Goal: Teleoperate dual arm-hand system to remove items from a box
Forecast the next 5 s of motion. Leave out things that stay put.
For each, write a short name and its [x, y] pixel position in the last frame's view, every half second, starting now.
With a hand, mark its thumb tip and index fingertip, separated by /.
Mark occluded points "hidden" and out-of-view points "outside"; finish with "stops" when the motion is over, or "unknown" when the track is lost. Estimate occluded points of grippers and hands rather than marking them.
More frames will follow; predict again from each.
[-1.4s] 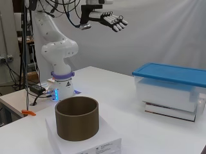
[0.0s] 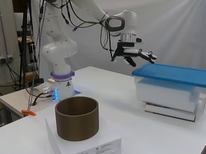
blue plastic lid: [176, 75] [177, 73] [179, 70] [184, 70] [193, 73] [194, 73] [200, 74] hidden hidden hidden hidden
red and white snack packet: hidden hidden [166, 79] [166, 79] [166, 79] [166, 79] [166, 79] [166, 79] [166, 79] [165, 78] [136, 74]
five-fingered robot hand: [135, 66]/[156, 58] [136, 61]/[154, 56] [138, 57]/[152, 53] [139, 45]/[154, 41] [141, 28]/[158, 21] [142, 53]/[151, 52] [154, 68]/[161, 69] [167, 66]/[186, 72] [156, 65]/[180, 71] [154, 73]/[176, 76] [129, 73]/[145, 73]

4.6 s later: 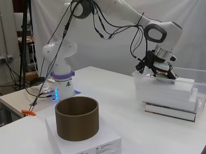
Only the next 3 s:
red and white snack packet: [165, 78] [128, 74] [91, 69] [53, 83] [69, 107] [76, 116] [76, 116]
five-fingered robot hand: [155, 75]/[176, 77] [123, 72]/[137, 72] [91, 70]/[98, 66] [56, 81]/[58, 78] [74, 82]/[80, 92] [100, 55]/[109, 62] [123, 23]/[136, 21]

